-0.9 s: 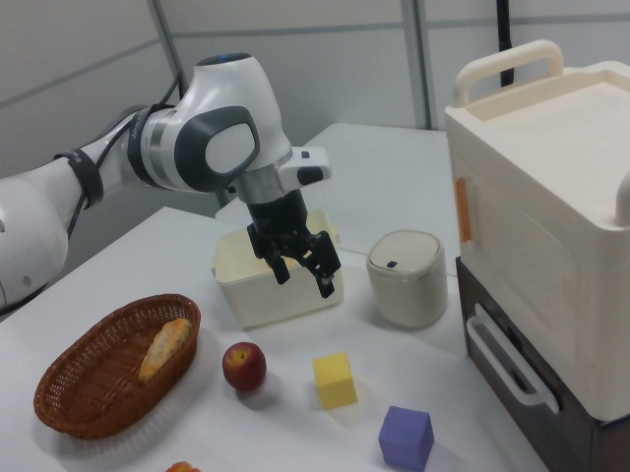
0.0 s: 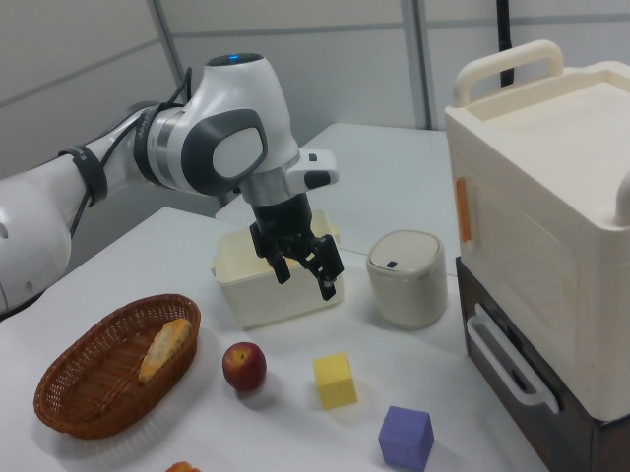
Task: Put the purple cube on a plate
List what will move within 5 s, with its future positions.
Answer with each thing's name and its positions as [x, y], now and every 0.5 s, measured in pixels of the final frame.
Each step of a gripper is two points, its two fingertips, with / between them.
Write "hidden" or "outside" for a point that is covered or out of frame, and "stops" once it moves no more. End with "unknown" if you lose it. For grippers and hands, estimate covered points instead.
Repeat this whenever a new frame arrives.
purple cube: [407, 439] [407, 439] [407, 439] [407, 439] [407, 439] [407, 439] [407, 437] [408, 423] [410, 409] [411, 397] hidden
gripper: [329, 297]/[288, 282] [326, 291]/[285, 276] [350, 302]/[307, 287] [348, 304]/[305, 290] [369, 343]/[321, 328] [408, 421]/[353, 401] [426, 437]/[372, 419] [426, 437]/[388, 425] [428, 401]/[395, 392] [429, 401]/[393, 392] outside

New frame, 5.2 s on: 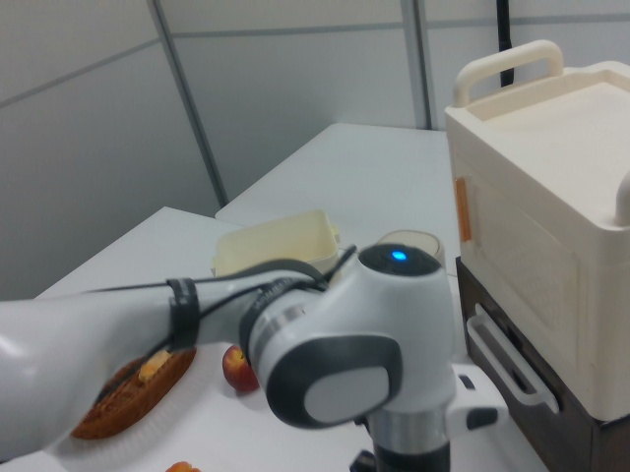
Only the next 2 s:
gripper: outside outside outside/[395, 455] [389, 356]/[329, 352] [318, 311]/[271, 298]

